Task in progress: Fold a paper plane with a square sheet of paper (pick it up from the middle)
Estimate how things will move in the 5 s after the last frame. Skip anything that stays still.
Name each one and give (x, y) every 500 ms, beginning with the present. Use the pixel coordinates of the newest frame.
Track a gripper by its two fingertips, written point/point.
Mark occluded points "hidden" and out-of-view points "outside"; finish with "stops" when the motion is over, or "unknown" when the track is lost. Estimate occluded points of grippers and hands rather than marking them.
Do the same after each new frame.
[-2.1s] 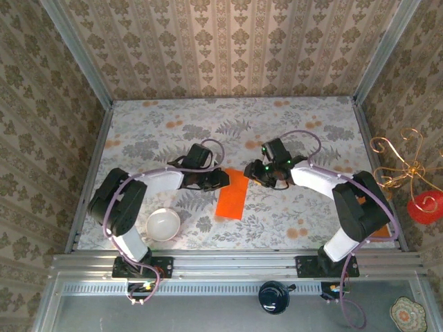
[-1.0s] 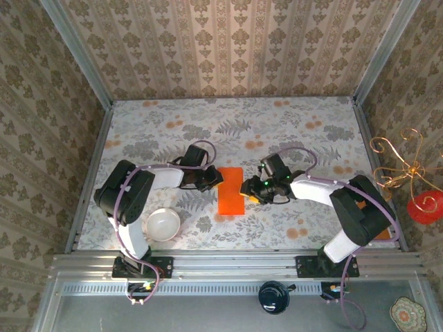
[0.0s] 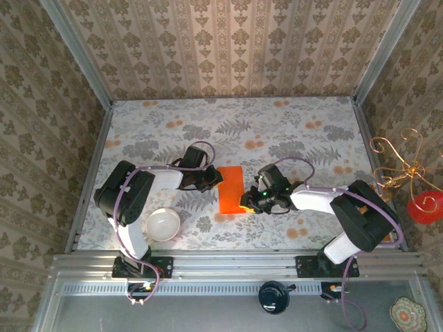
robot's right gripper: (241, 204)/(244, 206) (243, 204)/(244, 204) (244, 205)/(245, 205) (243, 203)/(243, 203) (228, 193)/(228, 193) stops

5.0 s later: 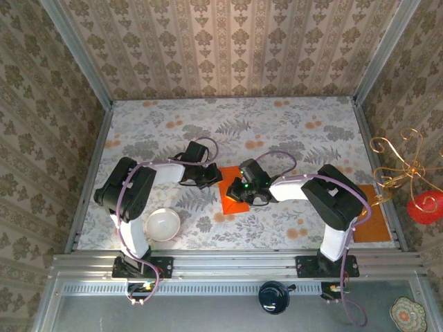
robot's left gripper: (221, 181)/(222, 180) (213, 175)/(215, 174) (204, 178)/(207, 177) (220, 186)/(220, 186) (224, 190)/(224, 190) (221, 192)/(221, 191) (221, 191)/(221, 191) (221, 190)/(221, 190) (226, 191)/(227, 191) (228, 201)/(228, 201) (225, 204)/(225, 204)
robot's right gripper: (228, 194)/(228, 194) (224, 191)/(229, 194) (223, 191)/(228, 194) (227, 194)/(228, 194) (227, 194)/(228, 194) (228, 193)/(228, 194) (234, 191)/(235, 191) (237, 189)/(238, 190) stops

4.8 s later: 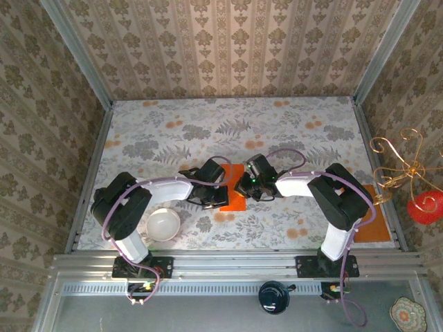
robot's left gripper: (226, 204)/(227, 204) (224, 204)/(225, 204) (222, 203)/(222, 203) (219, 203)/(220, 202) (219, 203)/(219, 203) (219, 203)/(219, 203) (221, 200)/(221, 200) (225, 202)/(226, 202) (224, 203)/(224, 203) (209, 208)/(210, 208) (220, 201)/(221, 201)
robot's right gripper: (237, 189)/(238, 190) (238, 189)/(238, 190) (238, 189)/(238, 190) (238, 189)/(238, 190) (239, 188)/(241, 189) (228, 191)/(229, 191) stops

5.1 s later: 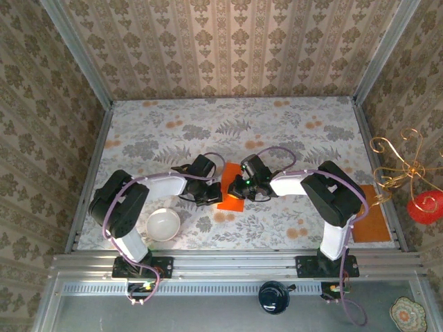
robot's left gripper: (220, 201)/(221, 201) (220, 201)/(221, 201) (220, 201)/(220, 201) (221, 201)/(221, 201) (220, 201)/(221, 200) (216, 186)/(220, 185) (227, 184)/(231, 182) stops
robot's right gripper: (230, 192)/(231, 192) (229, 190)/(230, 190) (229, 195)/(230, 195) (246, 183)/(246, 183) (254, 177)/(255, 177) (249, 177)/(256, 182) (240, 184)/(247, 189) (240, 184)/(246, 189) (239, 187)/(244, 191) (238, 185)/(242, 190) (236, 182)/(239, 186)

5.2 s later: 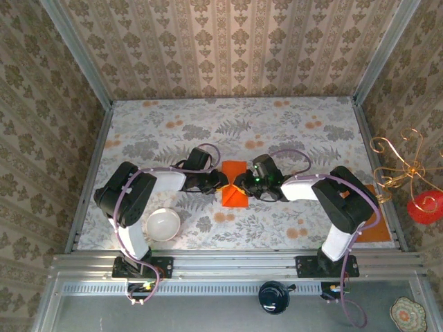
folded orange paper: (235, 184) (234, 183) (232, 174) (230, 164) (228, 154) (229, 156) (226, 158) (210, 163) (203, 162) (213, 172) (212, 173)
robot's left gripper: (225, 186)/(228, 184) (217, 180)/(221, 176) (211, 173)/(220, 163) (220, 171)/(227, 162) (223, 166)/(227, 160) (223, 162)/(225, 159) (221, 162)/(222, 162) (204, 158)/(205, 158) (200, 160)/(201, 161) (213, 171)/(217, 173) (213, 174)/(226, 172)
robot's right gripper: (234, 183)/(238, 186) (235, 184)/(235, 185) (233, 163)/(234, 163) (230, 155)/(230, 155) (231, 153)/(231, 154) (232, 155)/(233, 156) (236, 158)/(240, 162) (255, 155)/(263, 160) (262, 160)/(271, 164) (267, 164)/(276, 168) (261, 170)/(270, 174)

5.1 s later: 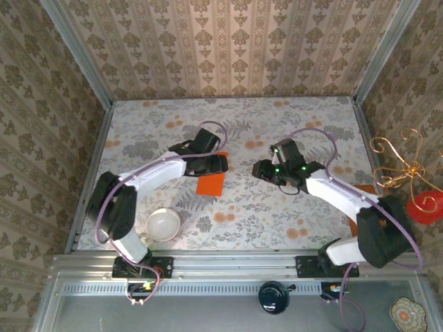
folded orange paper: (212, 174) (212, 174) (212, 174) (217, 178) (222, 182) stops
robot's left gripper: (209, 169)/(223, 167) (172, 165)/(193, 155) (175, 169)/(195, 159) (180, 171)/(200, 162) (185, 178)/(204, 169) (202, 188)/(219, 181) (208, 197)/(221, 190) (210, 199)/(220, 194) (214, 200)/(222, 196) (214, 192)/(220, 187) (215, 191)/(219, 188)
robot's right gripper: (255, 171)/(264, 174) (217, 171)/(225, 173) (208, 170)/(216, 172) (213, 178)/(221, 180) (224, 187)/(233, 187) (228, 180)/(235, 182) (230, 182)/(236, 184) stops

